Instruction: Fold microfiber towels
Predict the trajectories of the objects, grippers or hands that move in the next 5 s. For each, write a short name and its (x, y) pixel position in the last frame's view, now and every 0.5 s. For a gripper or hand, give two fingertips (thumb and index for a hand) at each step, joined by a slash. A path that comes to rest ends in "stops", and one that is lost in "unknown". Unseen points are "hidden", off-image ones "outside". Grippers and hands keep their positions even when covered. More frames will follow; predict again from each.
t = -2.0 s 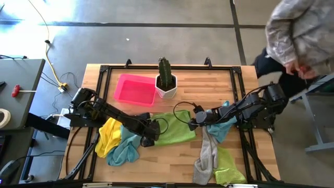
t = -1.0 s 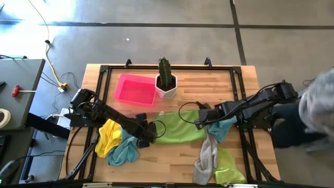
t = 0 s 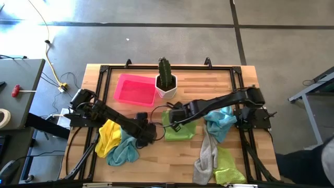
robot's left gripper: (146, 125)/(146, 131) (146, 126)/(146, 132) (146, 126)/(146, 132) (145, 127)/(145, 132) (145, 127)/(145, 133) (145, 127)/(145, 133) (146, 127)/(146, 133) (157, 125)/(156, 131) (167, 123)/(168, 129) (157, 120)/(159, 125) (156, 120)/(158, 124)
robot's right gripper: (180, 119)/(180, 119) (171, 122)/(171, 122) (168, 126)/(170, 123) (184, 115)/(187, 111) (175, 130)/(176, 126) (175, 126)/(177, 122) (169, 140)/(170, 136) (171, 141)/(173, 137) (184, 136)/(186, 132) (198, 120)/(200, 116) (197, 122)/(198, 118)

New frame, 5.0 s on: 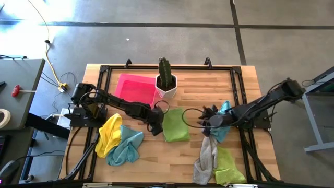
green microfiber towel: (175, 125) (175, 125) (175, 125) (175, 125) (175, 125) (175, 125) (177, 124) (180, 124) (169, 116) (159, 107) (148, 99)
robot's left gripper: (156, 120)/(158, 124) (164, 124)/(166, 126) (164, 123)/(166, 126) (160, 124)/(162, 127) (159, 123)/(166, 127) (162, 124)/(170, 127) (166, 121)/(172, 123) (170, 121)/(172, 122) (173, 123)/(173, 123) (158, 106)/(158, 106) (147, 88)/(147, 88)
robot's right gripper: (197, 122)/(198, 118) (203, 124)/(204, 120) stops

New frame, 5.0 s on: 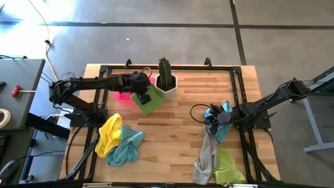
green microfiber towel: (148, 99) (143, 91) (142, 88) (139, 87) (132, 92) (128, 94) (129, 90) (132, 86) (133, 83) (133, 78) (133, 77)
pink plastic tray: (135, 90) (133, 86) (132, 84) (131, 83) (131, 83) (130, 83) (130, 82) (131, 80) stops
robot's left gripper: (147, 88)/(147, 88) (141, 80)/(141, 80) (140, 77)/(140, 77) (139, 81)/(139, 81) (131, 91)/(131, 91) (129, 94)/(129, 94) (131, 84)/(131, 84) (133, 75)/(133, 75) (134, 73)/(134, 73) (133, 70)/(133, 70) (134, 72)/(134, 72)

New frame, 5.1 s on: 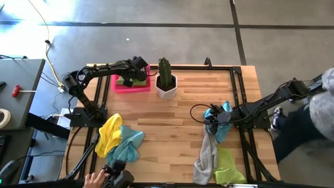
operator's left hand: (109, 175)/(103, 170) (103, 179)/(100, 172) (104, 184)/(101, 177) (104, 180)/(100, 174) (101, 182)/(96, 176) (101, 186)/(96, 181) outside outside outside outside outside
robot's left gripper: (134, 72)/(134, 72) (133, 65)/(132, 71) (133, 75)/(133, 81) (135, 76)/(134, 81) (124, 64)/(124, 70) (136, 79)/(137, 85) (137, 120)/(138, 125) (134, 146)/(132, 152) (126, 158)/(126, 164) (121, 160)/(122, 166) (125, 155)/(125, 161)

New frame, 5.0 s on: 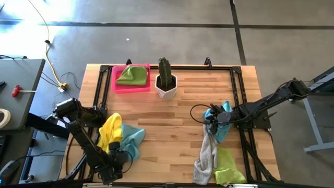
blue microfiber towel: (128, 144) (129, 142) (142, 143) (154, 145) (159, 146) stops
robot's left gripper: (125, 155)/(125, 161) (129, 158)/(129, 158) (152, 158)/(152, 158) (163, 141)/(163, 141) (162, 140)/(162, 140) (164, 140)/(164, 140) stops
robot's right gripper: (204, 122)/(205, 119) (204, 122)/(205, 119) (205, 123)/(206, 120) (205, 124)/(206, 120) (199, 111)/(201, 108) (184, 122)/(185, 118) (170, 137)/(170, 133) (171, 143)/(171, 138) (171, 140)/(172, 135) (170, 140)/(171, 136) (169, 141)/(169, 141)

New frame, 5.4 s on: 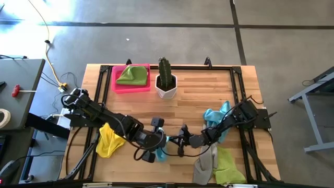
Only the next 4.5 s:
blue microfiber towel: (160, 145) (164, 145) (169, 146) (171, 143) stops
robot's left gripper: (165, 142)/(165, 142) (164, 144)/(164, 145) (166, 142)/(165, 148) (168, 144)/(167, 150) (173, 158)/(173, 165) (169, 155)/(169, 161) (164, 152)/(165, 158) (164, 153)/(165, 158) (173, 155)/(172, 160) (176, 158)/(175, 162)
robot's right gripper: (169, 140)/(169, 140) (176, 147)/(176, 147) (188, 149)/(188, 149) (196, 138)/(196, 138) (196, 135)/(196, 135) stops

